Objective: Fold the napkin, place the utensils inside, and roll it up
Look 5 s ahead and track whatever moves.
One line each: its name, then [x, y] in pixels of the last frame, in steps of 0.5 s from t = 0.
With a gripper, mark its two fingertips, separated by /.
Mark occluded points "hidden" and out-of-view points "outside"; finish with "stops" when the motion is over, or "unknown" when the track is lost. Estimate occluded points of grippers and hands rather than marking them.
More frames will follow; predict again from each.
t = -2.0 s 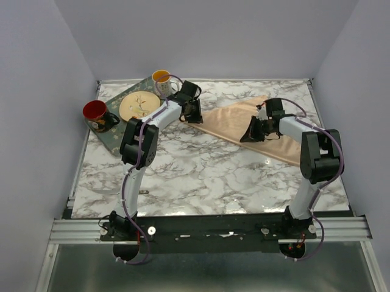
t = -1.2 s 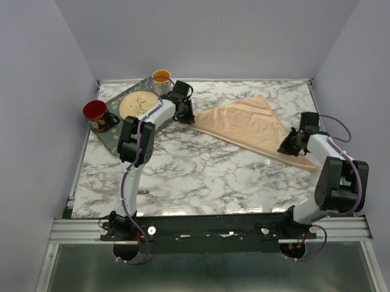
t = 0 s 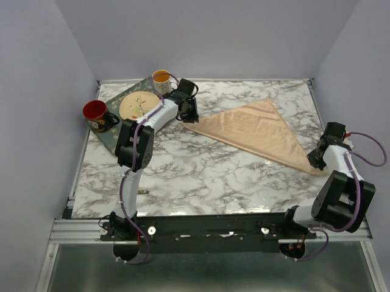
peach cloth napkin: [255, 134] [255, 134] [255, 134] [255, 134] [255, 134] [255, 134] [255, 134] [251, 135] [250, 136] [248, 136] [246, 136]
robot's left gripper: [193, 122]/[197, 121] [183, 125]/[186, 124] [183, 125]/[186, 124] [183, 123]/[187, 122] [183, 123]/[187, 122] [213, 126]/[225, 125] [216, 137]/[228, 133] [209, 135]/[221, 131] [209, 130]/[221, 126] [199, 134]/[212, 129] [199, 132]/[212, 128]
robot's right gripper: [313, 165]/[313, 165] [317, 177]/[317, 177] [324, 172]/[324, 172] [321, 178]/[321, 178] [322, 166]/[322, 166] [262, 132]/[267, 136] [249, 137]/[255, 145] [260, 147]/[267, 155] [241, 145]/[249, 152] [264, 149]/[272, 158] [266, 152]/[276, 160]

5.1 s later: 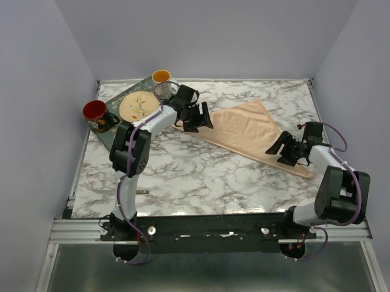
table knife: [121, 192] [121, 192] [121, 192] [121, 192] [121, 192] [121, 192] [121, 192] [130, 190] [145, 188] [147, 187] [149, 185]
robot's left gripper: [198, 131]/[212, 127] [175, 126]/[193, 122] [132, 171]/[146, 157] [107, 153]/[122, 136] [88, 161]/[102, 145] [95, 177]/[104, 161] [104, 181]/[110, 167] [101, 177]/[108, 162] [107, 165]/[118, 152] [103, 160]/[115, 147] [101, 159]/[113, 145]
robot's right gripper: [266, 152]/[277, 160] [247, 143]/[260, 143] [220, 147]/[233, 143] [155, 169]/[162, 156] [135, 185]/[138, 173] [134, 199]/[136, 187] [137, 197]/[138, 192] [154, 189]/[154, 189] [172, 186]/[172, 186] [159, 187]/[160, 176] [161, 185]/[161, 183]

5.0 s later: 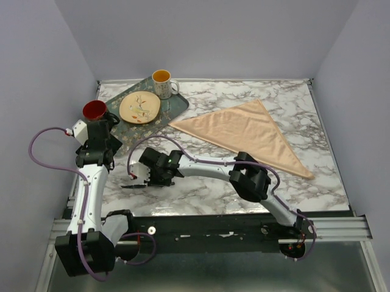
table knife: [149, 185] [174, 185] [191, 183] [191, 183] [195, 180] [215, 162] [233, 143] [234, 144] stops
robot's left gripper: [101, 158]/[113, 145] [102, 156]/[114, 142] [108, 154]/[121, 141] [109, 153]/[122, 141] [109, 153]/[122, 140] [110, 152]/[123, 140] [118, 151]/[132, 139] [121, 151]/[135, 139] stops
robot's right gripper: [162, 184]/[162, 183] [199, 187]/[199, 187] [202, 187]/[204, 179] [199, 186]/[201, 179] [200, 183]/[200, 183] [220, 165]/[220, 165] [243, 144]/[243, 144] [242, 137]/[242, 137] [241, 148]/[241, 148] [242, 151]/[242, 151] [242, 152]/[242, 152]

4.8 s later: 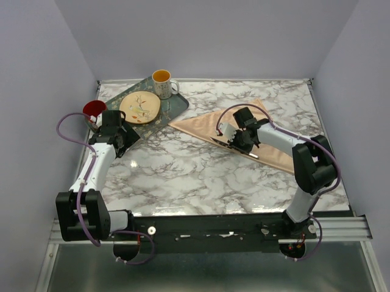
robot's left gripper: [121, 151]/[136, 139] [121, 151]/[136, 139] [121, 151]/[136, 139] [121, 151]/[136, 139] [121, 151]/[136, 139] [123, 149]/[139, 137] [155, 144]/[171, 137] [168, 135]/[180, 126] [173, 131]/[186, 123] stops
robot's right gripper: [242, 151]/[242, 151] [242, 151]/[242, 151] [242, 149]/[242, 149] [242, 149]/[242, 149] [241, 149]/[242, 148] [240, 150]/[242, 146] [243, 129]/[251, 123] [252, 142]/[263, 144] [269, 157]/[269, 157] [283, 160]/[283, 160] [276, 147]/[280, 149]

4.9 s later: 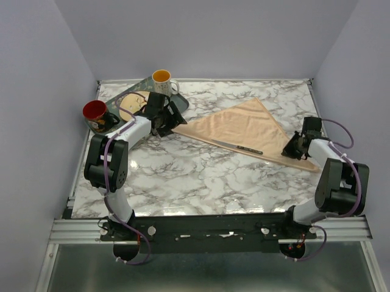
peach cloth napkin: [247, 132] [247, 132] [247, 132] [247, 132] [247, 132] [249, 132] [253, 133] [257, 134] [261, 135] stops
robot's left gripper: [172, 131]/[185, 122] [173, 131]/[182, 122] [172, 136]/[179, 128] [172, 135]/[177, 129] [172, 132]/[176, 129] [175, 128]/[175, 128] [211, 122]/[211, 122] [238, 134]/[238, 134] [249, 137]/[249, 137] [250, 141]/[250, 141] [249, 146]/[249, 146]
robot's right gripper: [282, 153]/[282, 153] [267, 140]/[274, 143] [265, 141]/[271, 144] [264, 141]/[271, 144] [265, 141]/[271, 144] [264, 141]/[271, 144] [271, 144]/[278, 148] [276, 143]/[283, 148] [276, 145]/[283, 150] [271, 148]/[278, 152] [269, 148]/[276, 152]

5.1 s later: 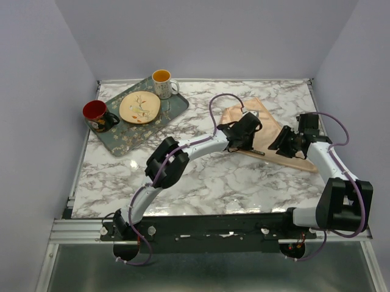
robot's left gripper: [249, 147]/[249, 147] [245, 149]/[255, 151] [222, 126]/[230, 125] [227, 132]/[232, 131] [224, 140]/[229, 139] [220, 142]/[225, 141] [218, 143]/[224, 141] [217, 138]/[225, 138] [211, 138]/[218, 139] [211, 139]/[219, 139] [209, 137]/[216, 136]
robot's right gripper: [269, 148]/[276, 152] [265, 147]/[272, 151] [250, 146]/[257, 151] [250, 149]/[257, 153] [253, 151]/[256, 152] [256, 151]/[256, 151] [258, 147]/[265, 151] [303, 152]/[316, 167] [310, 162]/[318, 176] [310, 163]/[315, 173] [316, 161]/[316, 161]

